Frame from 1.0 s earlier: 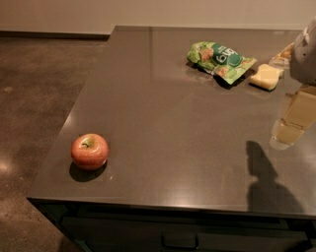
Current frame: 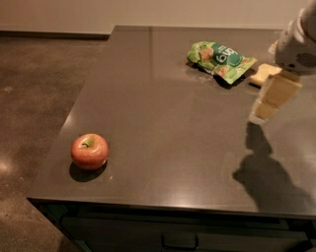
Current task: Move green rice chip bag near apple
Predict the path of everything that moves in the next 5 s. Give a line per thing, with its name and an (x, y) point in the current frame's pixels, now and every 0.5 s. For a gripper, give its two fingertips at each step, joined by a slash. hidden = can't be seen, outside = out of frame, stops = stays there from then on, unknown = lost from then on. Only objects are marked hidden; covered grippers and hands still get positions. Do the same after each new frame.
green rice chip bag: (221, 61) (221, 61) (221, 61) (221, 61) (221, 61) (221, 61) (221, 61) (218, 62) (213, 62) (207, 65) (201, 72)
robot gripper: (254, 121)/(271, 50) (241, 97)/(267, 42) (232, 78)/(259, 38) (222, 72)/(250, 37) (214, 72)/(242, 39) (210, 72)/(237, 42) (203, 73)/(229, 44) (207, 72)/(221, 52) (208, 71)/(216, 54) (206, 69)/(213, 54) (203, 70)/(209, 59)

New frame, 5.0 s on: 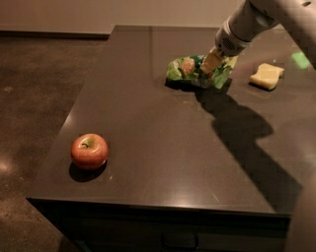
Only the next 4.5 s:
green rice chip bag: (201, 72) (191, 83) (180, 94) (174, 101) (168, 108) (164, 116) (160, 124) (161, 130) (168, 137) (167, 137)
robot gripper: (203, 70)/(209, 59) (194, 81)/(199, 69) (183, 92)/(188, 79) (177, 99)/(181, 84) (172, 106)/(176, 89) (168, 112)/(171, 94) (165, 119)/(168, 99) (164, 124)/(166, 102) (164, 131)/(166, 100) (166, 148)/(171, 82)

